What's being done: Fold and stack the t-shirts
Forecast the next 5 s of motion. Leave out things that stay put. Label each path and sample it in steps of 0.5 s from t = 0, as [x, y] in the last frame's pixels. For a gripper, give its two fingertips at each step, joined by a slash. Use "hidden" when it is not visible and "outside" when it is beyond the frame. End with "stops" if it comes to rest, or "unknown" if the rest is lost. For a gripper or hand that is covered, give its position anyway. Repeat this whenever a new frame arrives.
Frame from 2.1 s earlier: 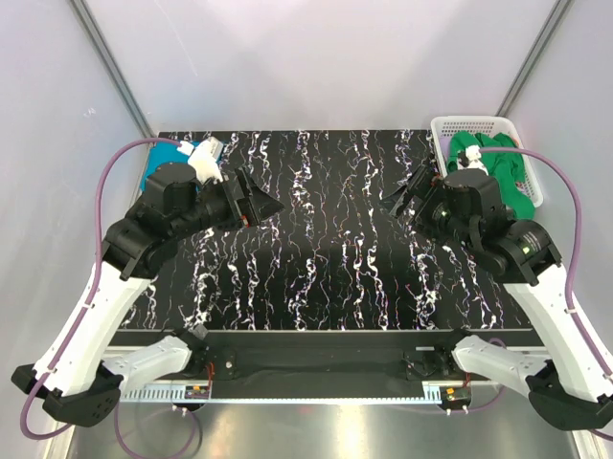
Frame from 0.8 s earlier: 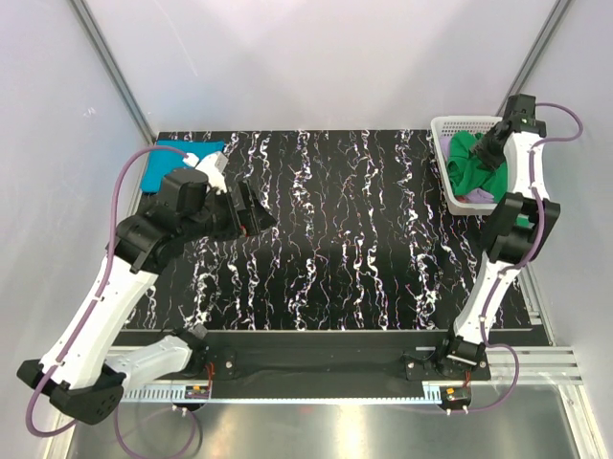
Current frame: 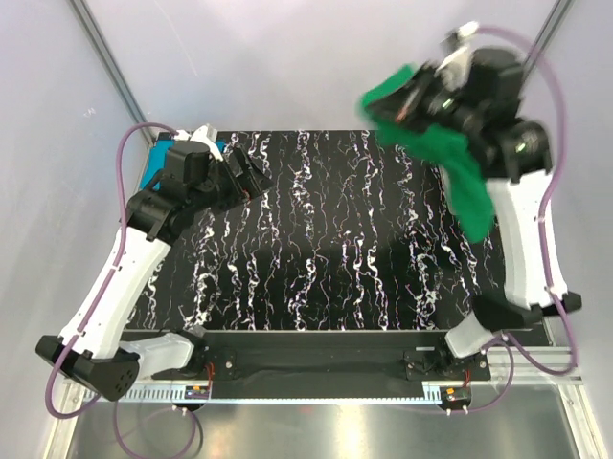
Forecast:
green t-shirt: [439, 148] [373, 229] [346, 262] [346, 262] [346, 262] [346, 262] [355, 212] [348, 209] [340, 268] stops
robot's left gripper: [242, 197]/[271, 183] [220, 230]/[249, 214] [285, 246]/[311, 241] [330, 235]/[355, 234] [334, 240]/[335, 240] [326, 234]/[326, 234] [267, 187]/[267, 187] [222, 199]/[222, 199] [240, 296]/[255, 293] [243, 206]/[265, 201] [249, 213]/[269, 210]
robot's right gripper: [369, 107]/[369, 107] [319, 231]/[333, 238] [373, 227]/[386, 234] [404, 266]/[418, 276] [411, 275]/[425, 286] [412, 269]/[418, 276] [443, 165]/[443, 165] [466, 188]/[466, 188] [425, 285]/[432, 293] [417, 214]/[429, 223] [355, 185]/[367, 189]

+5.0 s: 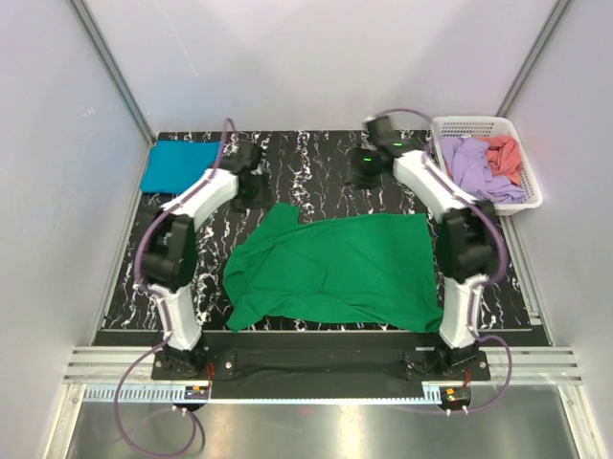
green t-shirt: [336, 271] [336, 271] [335, 269] [332, 261] [340, 260] [341, 260] [341, 260] [341, 260] [334, 255] [332, 254] [329, 253]
robot's left gripper: [247, 212]/[267, 209] [219, 260]/[239, 252] [228, 259]/[241, 254] [226, 217]/[226, 217] [225, 283]/[240, 277] [245, 220]/[259, 216] [271, 229]/[283, 228] [273, 229]/[273, 229] [266, 197]/[266, 197] [258, 191]/[258, 191] [249, 176]/[249, 176]
robot's right gripper: [345, 184]/[356, 188] [296, 210]/[306, 213] [291, 208]/[291, 208] [287, 173]/[287, 173] [322, 244]/[322, 244] [325, 224]/[335, 224] [375, 204]/[386, 207] [379, 202]/[391, 205] [391, 186]/[405, 190] [391, 189]/[404, 193] [399, 190]/[399, 190]

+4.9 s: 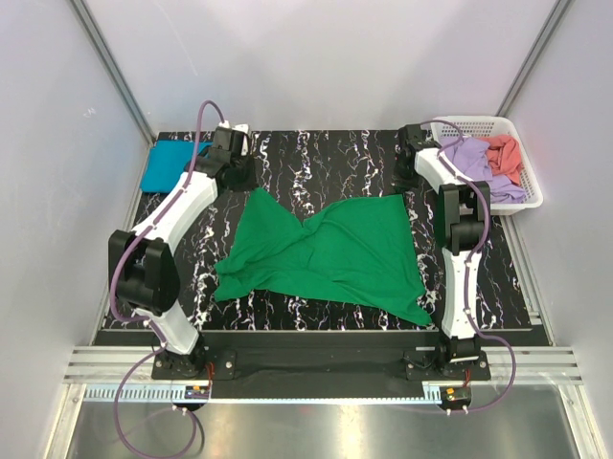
green t-shirt: [330, 253] [326, 252] [323, 251] [323, 250] [321, 248] [321, 200] [319, 140] [321, 196] [319, 252] [324, 243] [330, 213]
robot's left gripper: [254, 186]/[254, 186] [239, 167]/[239, 167] [241, 177]/[241, 177] [242, 176]/[242, 176] [240, 176]/[240, 176] [190, 130]/[190, 130] [134, 91]/[134, 91] [122, 113]/[122, 113] [83, 129]/[83, 129] [201, 131]/[201, 131] [222, 109]/[222, 109]
robot's right gripper: [397, 191]/[397, 191] [396, 166]/[408, 169] [394, 188]/[406, 191] [393, 196]/[404, 199] [397, 194]/[397, 194] [430, 118]/[430, 118] [498, 68]/[498, 68] [522, 124]/[522, 124] [560, 169]/[560, 169] [454, 150]/[454, 150] [430, 129]/[430, 129]

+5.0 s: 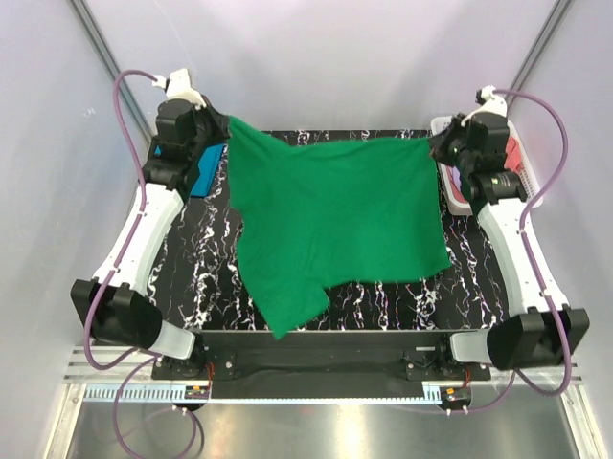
green t-shirt: [331, 218] [313, 142] [310, 193] [316, 238] [326, 236] [330, 217] [330, 220] [330, 231] [330, 237] stops
robot's left gripper: [224, 117]/[224, 117] [184, 75]/[184, 75] [99, 107]/[99, 107] [163, 58]/[163, 58] [240, 120]/[240, 120] [238, 115]/[238, 115] [235, 136]/[235, 136] [237, 162]/[237, 162] [239, 182]/[239, 182] [240, 203]/[240, 203] [243, 220]/[243, 220]
robot's right gripper: [431, 139]/[431, 139] [456, 85]/[456, 85] [506, 140]/[506, 140] [478, 112]/[478, 112] [420, 150]/[420, 150] [415, 136]/[415, 136] [422, 140]/[422, 140] [419, 168]/[419, 168] [422, 176]/[422, 176] [422, 190]/[422, 190] [424, 197]/[425, 197]

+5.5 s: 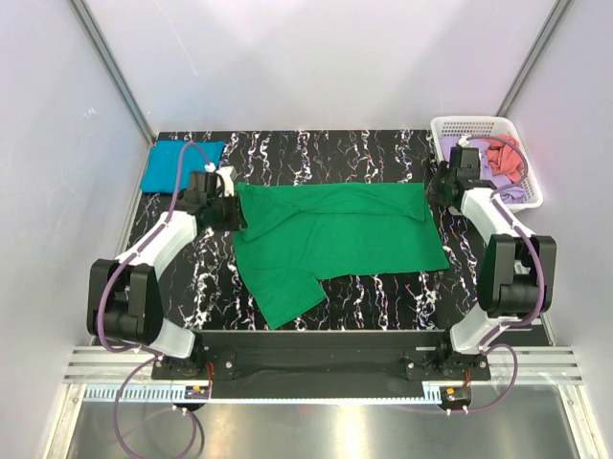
green t-shirt: [330, 240] [330, 240] [328, 239] [319, 238] [308, 238] stops
robot's left gripper: [240, 226]/[246, 226] [227, 242]/[241, 237] [235, 256]/[237, 255] [213, 240]/[213, 240] [203, 220]/[214, 215] [233, 246]/[240, 242] [232, 255]/[240, 252] [229, 256]/[237, 253] [227, 256]/[235, 253] [224, 255]/[232, 252] [220, 255]/[228, 251]
robot's right gripper: [425, 193]/[433, 197] [409, 207]/[417, 210] [418, 230]/[426, 234] [421, 260]/[428, 265] [416, 231]/[423, 238] [406, 217]/[413, 223] [405, 218]/[411, 224] [409, 221]/[409, 221] [412, 216]/[412, 216] stops

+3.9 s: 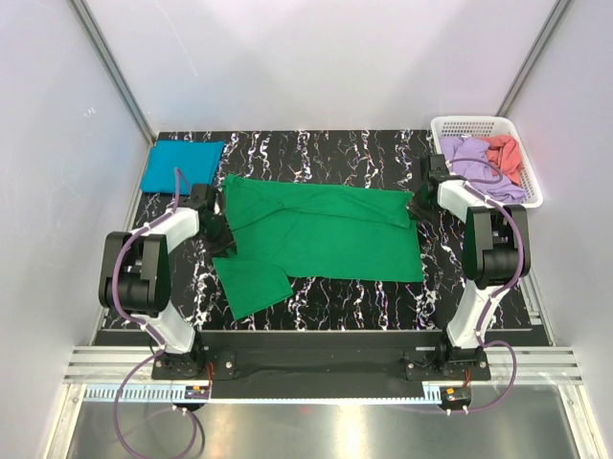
robot's left gripper: [228, 256]/[236, 253] [225, 255]/[232, 252] [220, 255]/[229, 251] [214, 228]/[228, 221] [217, 209]/[231, 203] [220, 222]/[233, 216] [225, 221]/[237, 216] [234, 207]/[246, 203] [255, 193]/[266, 191] [262, 192]/[272, 191] [265, 197]/[271, 197]
robot's right gripper: [412, 217]/[412, 217] [416, 213]/[416, 213] [416, 214]/[416, 214] [416, 210]/[420, 213] [369, 196]/[379, 200] [346, 188]/[355, 193] [292, 197]/[302, 199] [301, 207]/[312, 209] [307, 203]/[317, 204] stops

